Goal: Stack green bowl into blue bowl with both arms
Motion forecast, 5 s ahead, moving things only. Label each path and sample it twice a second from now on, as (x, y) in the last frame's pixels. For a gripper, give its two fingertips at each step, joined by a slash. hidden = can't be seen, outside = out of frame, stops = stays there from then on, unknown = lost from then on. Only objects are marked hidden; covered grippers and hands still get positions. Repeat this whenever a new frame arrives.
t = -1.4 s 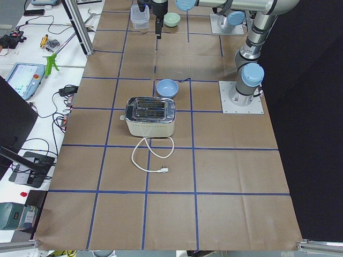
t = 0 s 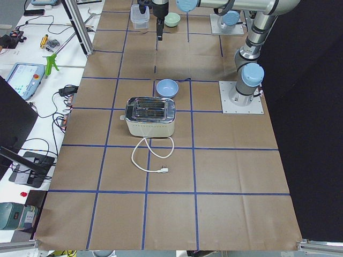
blue bowl: (167, 88) (167, 88) (167, 88) (167, 88) (167, 88) (166, 88) (163, 79) (156, 60) (157, 51) (159, 47) (160, 47)
left gripper: (160, 41)/(160, 38) (161, 46)/(160, 43) (166, 62)/(164, 59) (169, 75)/(168, 71) (168, 77)/(167, 75) (168, 80)/(167, 78) (164, 72)/(164, 70) (158, 54)/(158, 52) (159, 45)/(159, 42) (161, 40)/(160, 37) (160, 37)/(159, 34)

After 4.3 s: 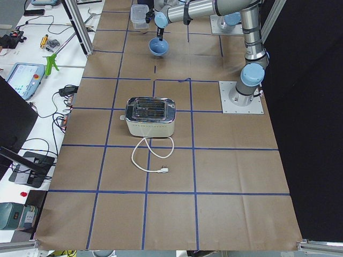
green bowl: hidden hidden hidden hidden hidden (160, 37) (161, 40) (161, 43) stops
left gripper: (161, 41)/(160, 39) (160, 38)/(160, 36) (159, 36)/(159, 33) (161, 34)/(161, 31) (162, 36)/(161, 33) (163, 38)/(162, 35) stops
right gripper: outside outside outside outside outside (160, 31)/(160, 29) (161, 34)/(160, 32) (160, 34)/(159, 30) (160, 32)/(159, 27) (161, 28)/(160, 24) (162, 24)/(161, 21)

